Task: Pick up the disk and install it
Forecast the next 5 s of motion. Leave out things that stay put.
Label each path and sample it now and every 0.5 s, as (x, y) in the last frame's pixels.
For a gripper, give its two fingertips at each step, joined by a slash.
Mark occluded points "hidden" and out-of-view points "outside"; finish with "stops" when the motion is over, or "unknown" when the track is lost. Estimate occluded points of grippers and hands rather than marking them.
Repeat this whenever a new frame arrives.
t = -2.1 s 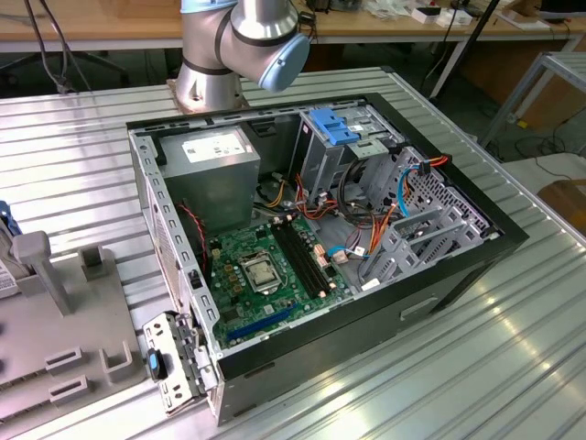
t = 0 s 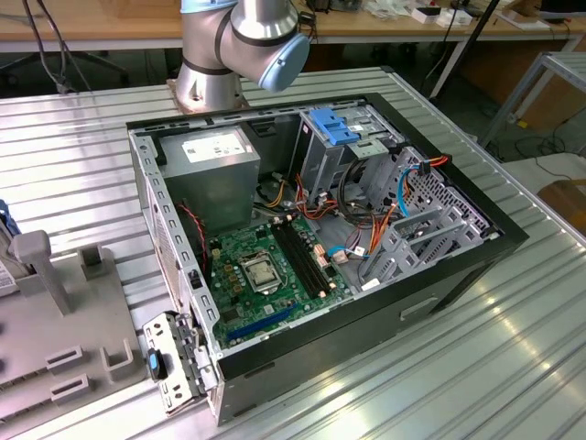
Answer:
hard drive in blue caddy: (4, 250) (3, 245) (3, 240) (2, 235) (2, 229) (2, 225) (2, 220) (1, 214) (0, 210) hidden hidden

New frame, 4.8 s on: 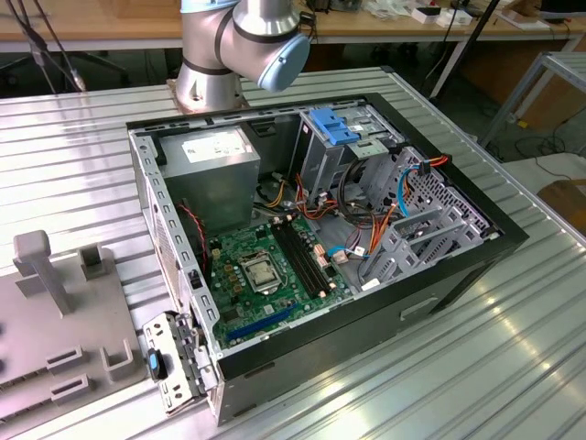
hard drive in blue caddy: hidden hidden hidden hidden hidden (6, 90) (22, 85) (45, 80) (70, 80) (86, 82) (116, 83)
gripper: outside outside outside outside outside outside outside outside (20, 25)/(24, 41) (41, 29)/(45, 46) (79, 32)/(85, 48)

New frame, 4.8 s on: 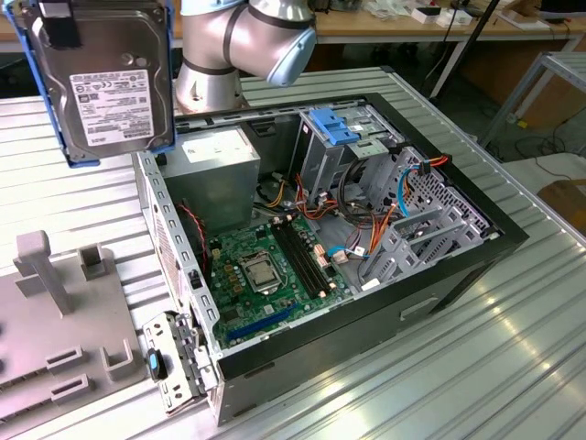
hard drive in blue caddy: (103, 83) (135, 83) (166, 82) (193, 82) (204, 87) (216, 91) (227, 95) (243, 99) (254, 101) (263, 102) (276, 101)
gripper: (62, 31)/(68, 47) (97, 33)/(104, 48) (136, 34)/(144, 49) (168, 35)/(177, 49) (179, 38)/(189, 52) (187, 46)/(197, 60) (199, 52)/(210, 67) (215, 57)/(226, 72) (230, 59)/(241, 74) (242, 60)/(254, 75) (256, 61)/(267, 75)

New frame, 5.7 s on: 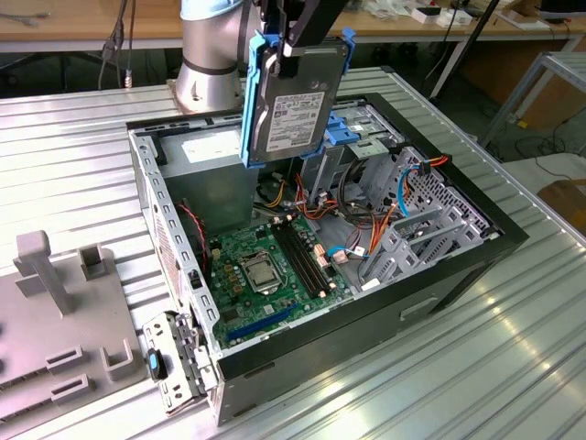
hard drive in blue caddy: (294, 101) (294, 101) (294, 101) (295, 101) (296, 102) (299, 104) (306, 110) (314, 114) (323, 118) (332, 122) (341, 125)
gripper: (274, 61)/(286, 75) (275, 61)/(287, 75) (275, 61)/(287, 75) (275, 61)/(287, 75) (276, 62)/(288, 75) (282, 66)/(294, 80) (290, 72)/(303, 86) (299, 75)/(312, 90) (310, 79)/(323, 94) (319, 82)/(332, 96) (324, 84)/(338, 99)

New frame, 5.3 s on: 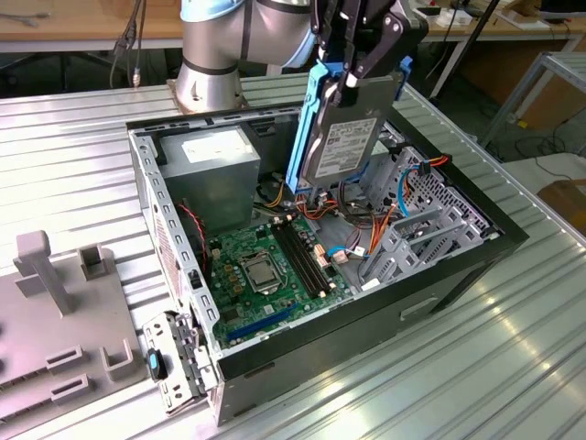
hard drive in blue caddy: (346, 127) (355, 132) (365, 137) (374, 142) (384, 147) (391, 150) (398, 154) (405, 158) (412, 162) (422, 163) (432, 163)
gripper: (330, 88)/(344, 103) (342, 100)/(357, 116) (352, 103)/(367, 119) (363, 105)/(379, 120) (374, 110)/(390, 126) (386, 118)/(403, 134) (400, 125)/(418, 142) (403, 124)/(421, 141) (410, 125)/(428, 143) (419, 125)/(436, 142) (430, 125)/(448, 142)

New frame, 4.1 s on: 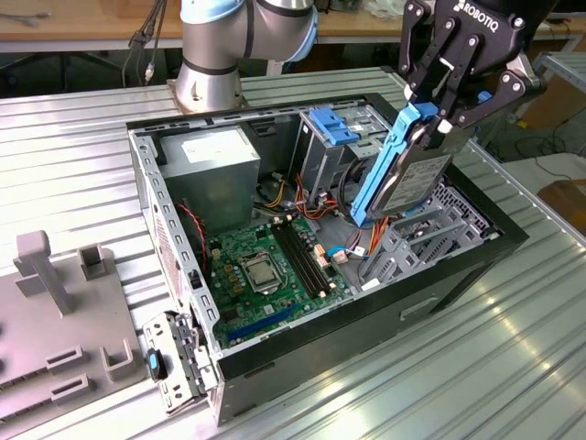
hard drive in blue caddy: (414, 162) (424, 163) (434, 163) (445, 163) (455, 164) (458, 166) (459, 169) (460, 172) (461, 174) stops
gripper: (411, 125)/(429, 143) (420, 125)/(438, 142) (433, 125)/(451, 142) (445, 125)/(463, 142) (456, 126)/(475, 142) (461, 129)/(480, 146) (462, 131)/(480, 148) (462, 134)/(480, 151) (463, 137)/(481, 154) (464, 141)/(482, 158) (462, 143)/(480, 160)

